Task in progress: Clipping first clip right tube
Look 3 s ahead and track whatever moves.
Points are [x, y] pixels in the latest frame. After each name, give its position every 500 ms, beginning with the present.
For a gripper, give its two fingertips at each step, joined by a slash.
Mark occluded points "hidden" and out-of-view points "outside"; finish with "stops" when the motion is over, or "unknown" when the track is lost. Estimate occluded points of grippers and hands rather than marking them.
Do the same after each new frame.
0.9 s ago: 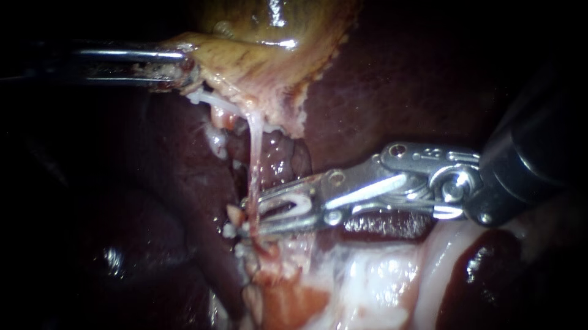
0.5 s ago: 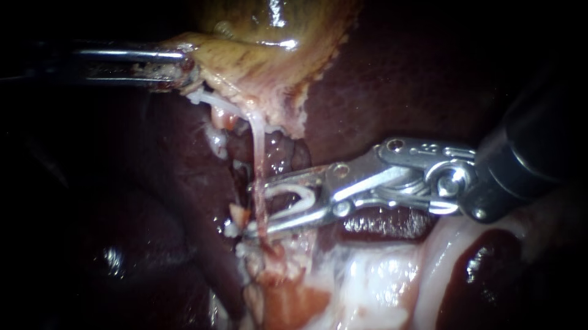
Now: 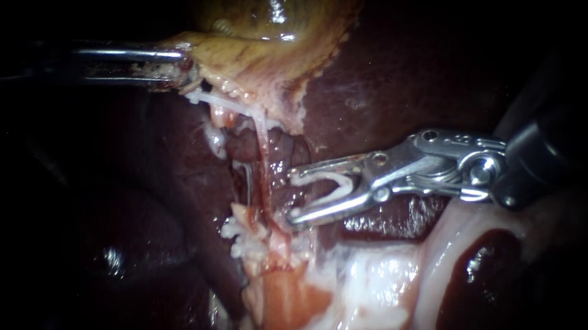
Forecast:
white surgical clip: [325, 191] [332, 194] [276, 225] [263, 242] [271, 260] [264, 244] [264, 241]
right gripper: [290, 174]/[288, 221] [298, 178]/[296, 224] [243, 207]/[242, 257] [224, 224]/[230, 275] [231, 243]/[235, 298] [223, 242]/[227, 268] [224, 247]/[227, 262]

